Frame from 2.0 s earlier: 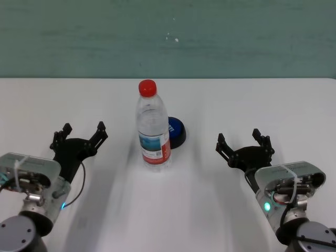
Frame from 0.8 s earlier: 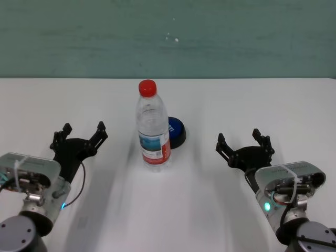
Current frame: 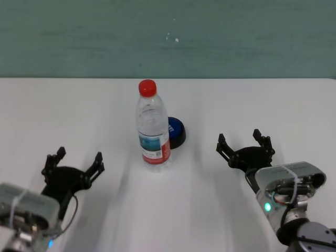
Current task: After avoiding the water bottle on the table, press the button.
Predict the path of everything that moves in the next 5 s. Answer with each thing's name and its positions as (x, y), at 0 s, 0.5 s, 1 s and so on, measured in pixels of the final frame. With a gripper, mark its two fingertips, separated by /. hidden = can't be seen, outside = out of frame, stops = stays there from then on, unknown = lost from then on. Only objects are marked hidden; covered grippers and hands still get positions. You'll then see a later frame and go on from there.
left gripper: (62, 149)/(99, 154) (80, 151)/(114, 161) (97, 153)/(130, 169) (108, 153)/(139, 172) (109, 149)/(141, 169) (110, 149)/(141, 168) (102, 155)/(134, 179) (78, 147)/(110, 169) (50, 134)/(82, 154) (49, 117)/(79, 136) (65, 98)/(94, 115)

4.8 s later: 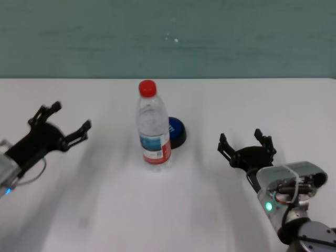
left gripper: (58, 103)/(89, 122) (75, 89)/(103, 106) (95, 89)/(121, 105) (110, 88)/(136, 105) (115, 90)/(140, 106) (110, 90)/(136, 106) (83, 90)/(112, 103) (53, 94)/(88, 105) (65, 114)/(100, 128) (101, 137)/(134, 154) (99, 139)/(133, 157)

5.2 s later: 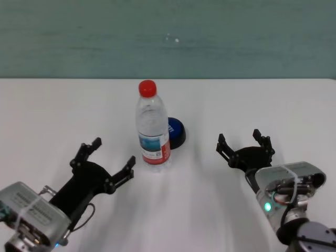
left gripper: (99, 140)/(133, 158) (97, 143)/(131, 160) (98, 146)/(131, 163) (89, 147)/(123, 160) (86, 148)/(120, 160) stops

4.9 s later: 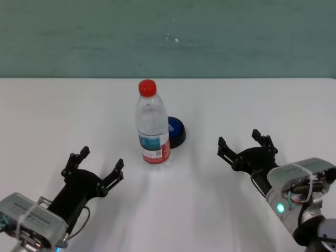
right gripper: (221, 139)/(255, 131) (209, 142)/(240, 129) (192, 153)/(221, 135) (184, 163)/(213, 142) (189, 171)/(221, 149) (203, 178)/(236, 160) (208, 180)/(241, 163) (212, 176)/(246, 157) (216, 172)/(251, 152) (217, 165)/(251, 144) (219, 159)/(252, 139)

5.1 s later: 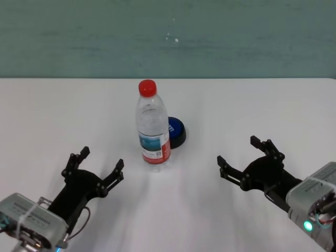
right gripper: (219, 157)/(253, 138) (219, 158)/(252, 139) (218, 158)/(252, 139) (218, 144)/(251, 124) (219, 124)/(250, 103) (212, 119)/(242, 99) (205, 115)/(233, 95) (199, 109)/(225, 90) (194, 107)/(219, 87) (187, 108)/(211, 88) (176, 106)/(199, 86)

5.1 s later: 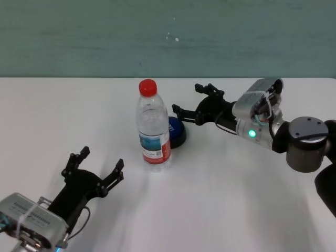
right gripper: (174, 106)/(197, 86) (170, 108)/(192, 88) (181, 107)/(202, 87) (177, 109)/(198, 90) (173, 112)/(193, 92) (174, 114)/(194, 95) (173, 117)/(193, 98) (171, 122)/(190, 102) (170, 120)/(189, 100) (173, 110)/(193, 90) (175, 103)/(196, 83)

